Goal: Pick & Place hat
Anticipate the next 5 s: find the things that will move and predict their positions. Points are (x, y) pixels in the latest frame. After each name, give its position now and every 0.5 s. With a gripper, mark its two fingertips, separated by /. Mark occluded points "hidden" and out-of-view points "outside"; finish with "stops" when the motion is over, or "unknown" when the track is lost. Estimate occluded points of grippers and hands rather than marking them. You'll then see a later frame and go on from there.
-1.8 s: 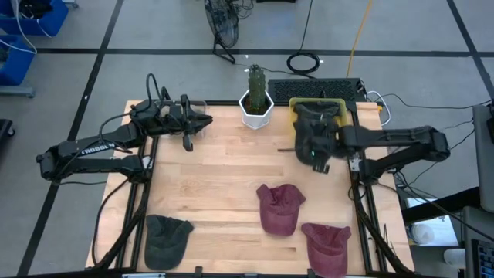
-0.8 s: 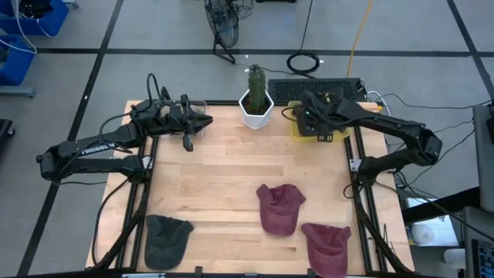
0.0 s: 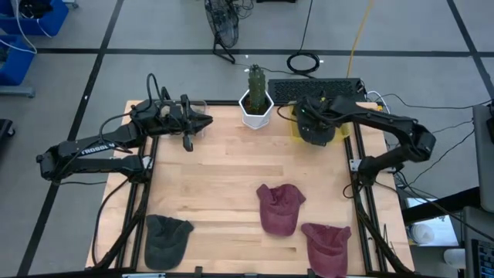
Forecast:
robot's right gripper: (317, 124)/(317, 124) (314, 122)/(315, 119) (321, 120)/(324, 113) (319, 142)/(321, 136) (318, 143)/(320, 137) (320, 138)/(321, 132) (318, 134)/(319, 129) (321, 127)/(321, 126) (318, 125)/(318, 125) (321, 129)/(321, 129) (320, 131)/(320, 130)

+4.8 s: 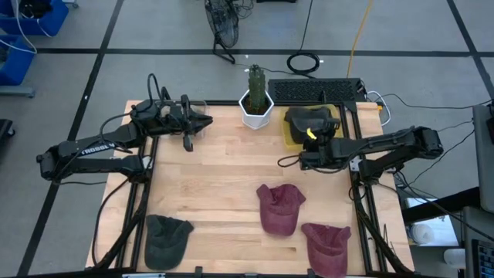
robot's right gripper: (322, 124)/(322, 124) (317, 133)/(317, 133) (314, 130)/(314, 130) (311, 131)/(312, 130) (306, 133)/(309, 127) (304, 131)/(308, 125) (308, 125)/(308, 125) (311, 120)/(311, 120) (311, 118)/(311, 118) (293, 138)/(293, 138) (281, 151)/(281, 150)

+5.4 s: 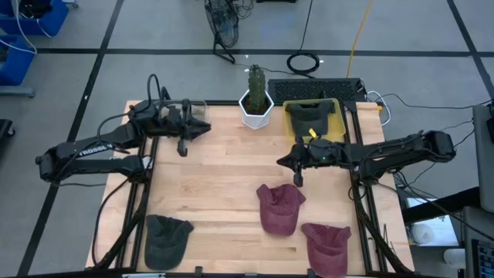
maroon baseball cap: (279, 208) (279, 208) (279, 208) (279, 208) (279, 208) (279, 208) (277, 203) (274, 199) (264, 182) (257, 176) (254, 176)
robot's left gripper: (212, 125)/(212, 128) (212, 129)/(211, 131) (212, 120)/(212, 123) (206, 119)/(206, 121) (197, 125)/(197, 128) (204, 127)/(204, 129) (214, 137)/(213, 140) (214, 134)/(214, 137) (217, 156)/(216, 158) (240, 164)/(239, 167) (250, 166)/(246, 177)
robot's right gripper: (276, 160)/(276, 160) (275, 163)/(275, 163) (274, 162)/(274, 162) (275, 168)/(275, 167) (277, 190)/(277, 184) (282, 208)/(281, 202) (282, 215)/(281, 209) (279, 205)/(279, 205) (265, 182)/(265, 182) (261, 176)/(261, 176) (259, 175)/(259, 175)

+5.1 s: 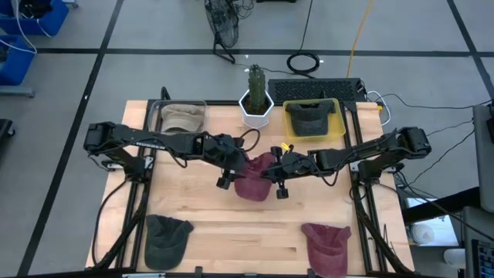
maroon baseball cap: (254, 176) (252, 176) (252, 175) (255, 171) (236, 156) (209, 139) (195, 124) (187, 116) (180, 110) (178, 110) (176, 110)
robot's left gripper: (251, 164)/(246, 177) (250, 165)/(246, 176) (249, 168)/(247, 173) (248, 169)/(248, 169) (231, 154)/(231, 154) (201, 138)/(201, 139) (189, 122)/(189, 122) (181, 110)/(181, 110) (179, 108)/(179, 108) (177, 107)/(177, 108) (176, 99)/(180, 108)
robot's right gripper: (259, 175)/(259, 175) (257, 174)/(257, 174) (256, 173)/(256, 173) (256, 171)/(256, 170) (258, 169)/(258, 163) (260, 169)/(260, 164) (266, 178)/(265, 173) (266, 180)/(266, 175) (269, 185)/(269, 180) stops

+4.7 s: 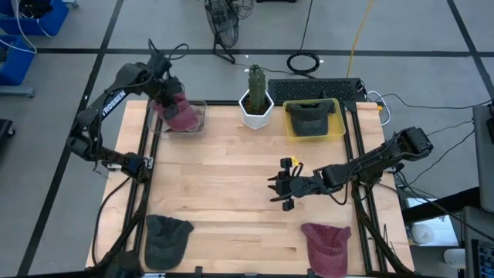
robot's left gripper: (175, 105)/(177, 109) (182, 95)/(185, 105) (193, 122)/(193, 129) (193, 122)/(195, 136) (195, 121)/(196, 134) (193, 120)/(194, 129) (191, 119)/(192, 125) (190, 117)/(190, 118) (190, 110)/(190, 111) (195, 114)/(199, 126) (189, 112)/(192, 123)
robot's right gripper: (267, 184)/(267, 180) (266, 180)/(266, 176) (265, 174)/(265, 169) stops

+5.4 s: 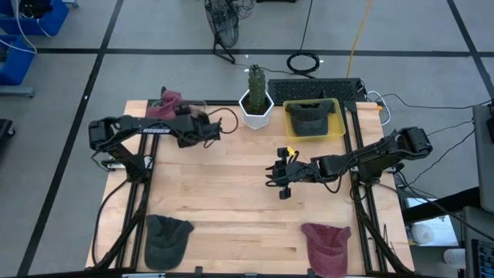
maroon baseball cap: (170, 110) (171, 110) (173, 112) (175, 113) (177, 114) (180, 115) stops
robot's left gripper: (182, 109)/(185, 118) (182, 112)/(182, 113) (176, 107)/(177, 108) (175, 109)/(175, 110) (177, 109)/(177, 110) (179, 112)/(179, 113) (186, 115)/(186, 116) (181, 117)/(181, 118) stops

